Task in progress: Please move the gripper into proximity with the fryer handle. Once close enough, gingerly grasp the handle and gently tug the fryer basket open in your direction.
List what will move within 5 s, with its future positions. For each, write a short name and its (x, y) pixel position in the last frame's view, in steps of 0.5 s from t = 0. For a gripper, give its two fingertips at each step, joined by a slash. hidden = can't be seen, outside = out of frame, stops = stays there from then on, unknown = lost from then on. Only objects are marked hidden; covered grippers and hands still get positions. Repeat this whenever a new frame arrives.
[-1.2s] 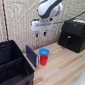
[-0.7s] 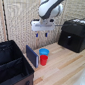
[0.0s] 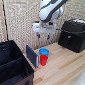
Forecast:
gripper: (48, 38)/(40, 37) (50, 39)/(42, 38) (51, 39)/(44, 38) (53, 41)/(47, 39) (58, 41)/(52, 39) (62, 41)/(57, 38) (67, 42)/(62, 39) (71, 42)/(65, 39) (71, 43)/(65, 41) (70, 42)/(66, 41) (69, 42)/(66, 41)

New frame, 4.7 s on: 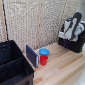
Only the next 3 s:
black air fryer basket: (71, 41) (71, 41) (70, 42) (70, 42) (69, 43) (68, 44) (67, 45)
gripper: (70, 42)/(66, 41) (69, 42)/(66, 41) (69, 43)/(66, 42) (67, 44)/(64, 43) (66, 44)/(63, 43) (65, 46)/(61, 45) (64, 47)/(61, 46)

